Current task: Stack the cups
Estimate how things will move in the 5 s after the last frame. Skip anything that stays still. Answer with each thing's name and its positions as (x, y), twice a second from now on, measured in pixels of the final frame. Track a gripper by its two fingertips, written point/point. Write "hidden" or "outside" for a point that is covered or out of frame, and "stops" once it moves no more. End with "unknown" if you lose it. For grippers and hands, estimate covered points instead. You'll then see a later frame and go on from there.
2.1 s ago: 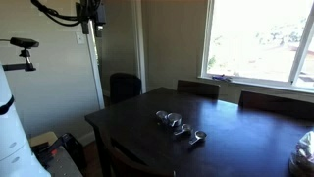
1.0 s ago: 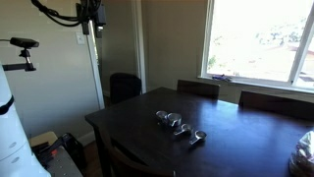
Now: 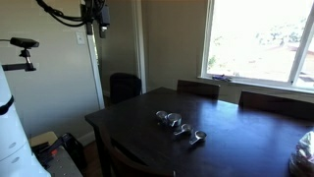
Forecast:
gripper: (104, 37)/(92, 35) (104, 37)/(92, 35) (112, 37)/(100, 35) (131, 44)/(119, 42) (151, 53)/(138, 52) (154, 56)/(141, 55) (156, 59)/(142, 58) (166, 71)/(152, 70) (169, 83)/(155, 81) (170, 86)/(157, 84) (169, 91)/(156, 89)

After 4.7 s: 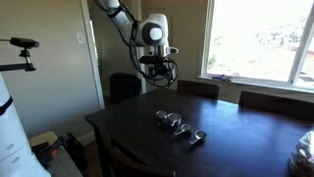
large metal measuring cup: (174, 119) (174, 119) (174, 119) (174, 119) (174, 119) (174, 119) (174, 119) (174, 119) (179, 119) (187, 117) (191, 117)
gripper: (170, 86)/(157, 84) (168, 99)/(155, 97) (165, 111)/(151, 109) (166, 113)/(152, 112) (162, 115)/(148, 114) (161, 113)/(148, 115) (160, 114)/(151, 115) (163, 115)/(152, 117) (161, 115)/(156, 116) (159, 114)/(158, 114) (155, 109)/(154, 109)

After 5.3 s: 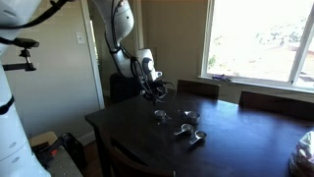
gripper: (156, 105)/(155, 105) (161, 104)/(154, 104) (163, 104)/(150, 105) (163, 113)/(152, 113) (160, 113)/(152, 114) (160, 115)/(154, 115) (158, 115)/(157, 115) (158, 115)/(157, 115) (156, 111)/(155, 111) (157, 113)/(153, 113) (160, 112)/(150, 112)

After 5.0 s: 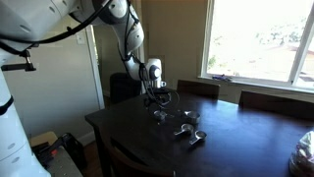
medium metal measuring cup: (161, 115) (161, 115) (161, 115) (162, 114) (163, 114) (162, 114) (160, 111) (160, 105) (168, 101) (175, 97) (183, 97)
gripper: (160, 112)/(150, 112) (162, 115)/(150, 115) (161, 117)/(152, 118) (158, 117)/(156, 117) (158, 116)/(157, 116) (158, 116)/(157, 116) (154, 113)/(154, 113) (153, 107)/(153, 107) (159, 99)/(158, 99) (168, 96)/(167, 96) (178, 98)/(177, 97)

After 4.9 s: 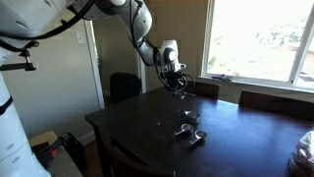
medium metal measuring cup: (181, 95) (189, 99) (190, 100) (192, 105) (195, 109) (194, 113) (195, 114) (195, 116) (190, 116) (182, 115) (179, 115)
large metal measuring cup: (191, 117) (191, 117) (191, 117) (191, 117) (191, 117) (191, 117) (191, 117) (191, 118) (187, 118) (180, 117) (178, 117)
gripper: (175, 97)/(175, 97) (183, 101)/(183, 101) (184, 101)/(183, 101) (186, 105)/(185, 105) (189, 109)/(189, 109) (189, 113)/(189, 113) (191, 115)/(190, 115) (195, 117)/(189, 115) (196, 117)/(184, 114) (192, 120)/(179, 117) (192, 120)/(178, 117)

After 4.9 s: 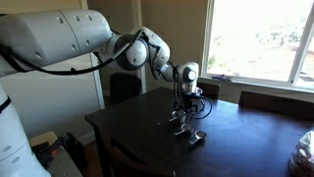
gripper: (192, 120)/(178, 117) (193, 121)/(179, 119) (194, 121)/(179, 121) (194, 116)/(180, 116) (194, 114)/(180, 114) (195, 120)/(180, 121) (197, 128)/(183, 130) (197, 125)/(183, 128) (197, 121)/(183, 125) (195, 117)/(183, 121) (196, 116)/(184, 120)

